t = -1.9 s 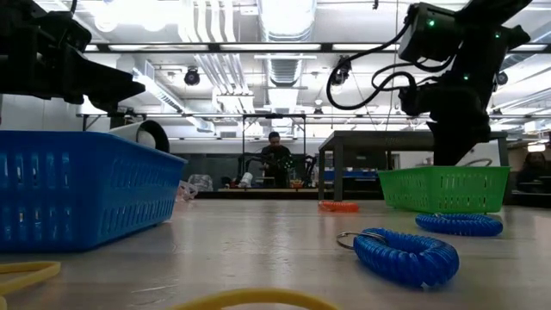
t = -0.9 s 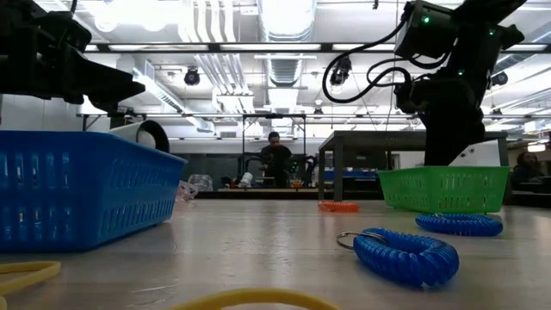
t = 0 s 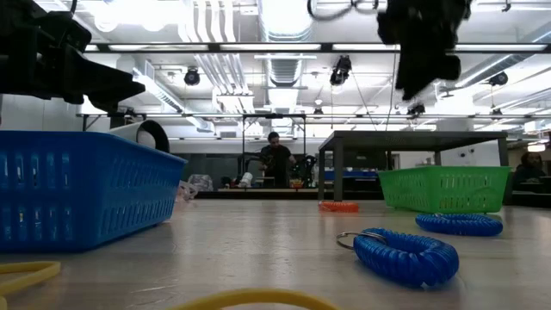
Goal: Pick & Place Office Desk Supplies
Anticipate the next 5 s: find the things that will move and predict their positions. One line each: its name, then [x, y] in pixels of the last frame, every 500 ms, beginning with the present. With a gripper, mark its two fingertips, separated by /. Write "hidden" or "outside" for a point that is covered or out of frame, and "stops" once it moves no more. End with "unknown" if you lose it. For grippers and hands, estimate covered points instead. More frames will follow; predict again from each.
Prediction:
robot's right gripper: [398, 88]/[404, 97] [436, 33]/[439, 51] outside outside outside outside outside outside outside outside outside

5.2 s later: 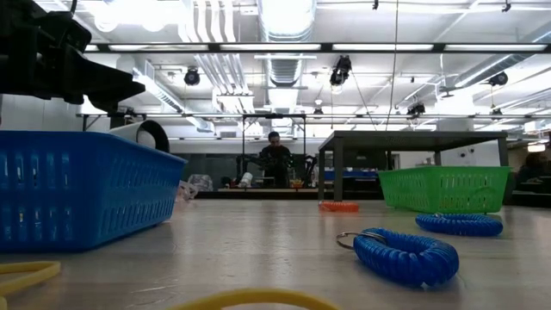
yellow rubber band: hidden [498, 50] [436, 90] [424, 140] [428, 171] [432, 183] [437, 195] stops
robot's right gripper: outside [509, 27]/[509, 27] [439, 66]/[439, 66] [438, 114]/[438, 114] [442, 171]/[442, 171] [436, 173]/[438, 174] [427, 169]/[438, 175] [420, 154]/[431, 161] [416, 105]/[423, 117] [386, 45]/[390, 57] [388, 4]/[385, 27]

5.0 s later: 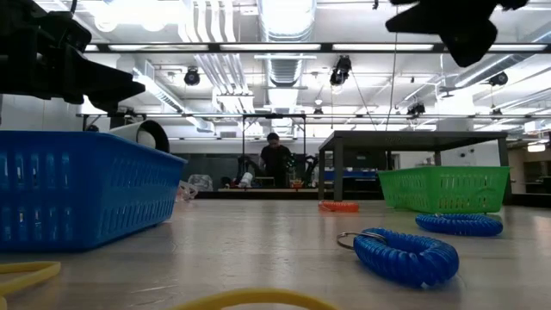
yellow rubber band: [155, 294] [155, 294] [155, 294] [155, 294] [155, 294] [155, 294] [153, 290] [154, 290] [154, 276] [162, 200] [245, 113]
robot's right gripper: [388, 4]/[385, 27] outside outside/[218, 12] [272, 109]/[282, 136] [301, 251]/[299, 237] outside/[296, 308] outside outside [275, 260]/[275, 260] [280, 94]/[280, 94] outside

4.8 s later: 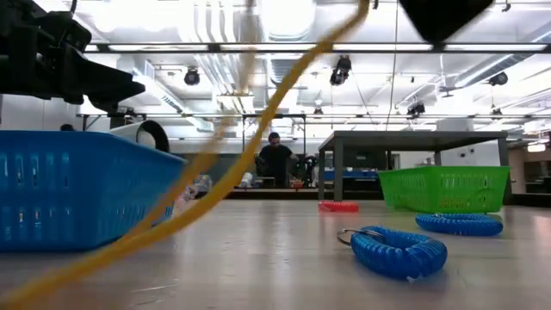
yellow rubber band: [202, 155] [310, 51] [372, 29] [423, 28] [458, 36] [429, 79] [431, 113] [455, 151] [463, 172] [458, 187] [455, 192]
robot's right gripper: outside outside outside outside outside [441, 36]/[441, 36] [440, 64]/[440, 64] [460, 113]/[460, 113] [461, 153]/[461, 153] [443, 170]/[443, 170] [428, 167]/[428, 167]

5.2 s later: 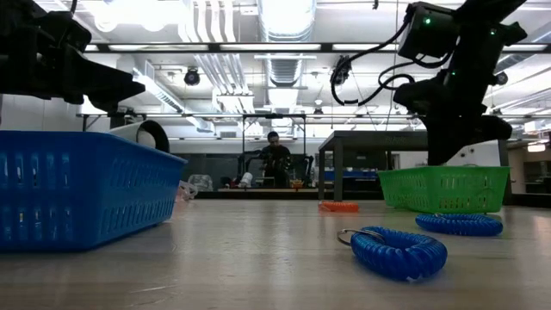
robot's left gripper: [146, 88]/[133, 80] [146, 88]/[133, 80] [146, 88]/[133, 80] [146, 88]/[133, 80] [146, 88]/[133, 79] [146, 88]/[133, 79] [146, 88]/[133, 79] [145, 88]/[133, 75] [121, 89]/[102, 63] [102, 138]/[90, 119] [104, 172]/[95, 157]
robot's right gripper: [431, 169]/[432, 169] [425, 167]/[437, 170] [406, 126]/[415, 131] [406, 51]/[410, 61] [411, 53]/[414, 63] stops

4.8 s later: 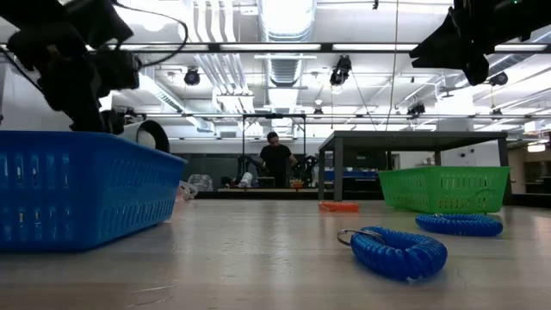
robot's left gripper: [111, 153]/[99, 135] [111, 171]/[104, 156] [117, 178]/[105, 165] [111, 165]/[106, 144] [111, 174]/[103, 160] [118, 198]/[100, 193] [109, 187]/[85, 179] [108, 199]/[84, 195] [103, 211]/[83, 210] [104, 209]/[104, 209] [123, 196]/[123, 196]

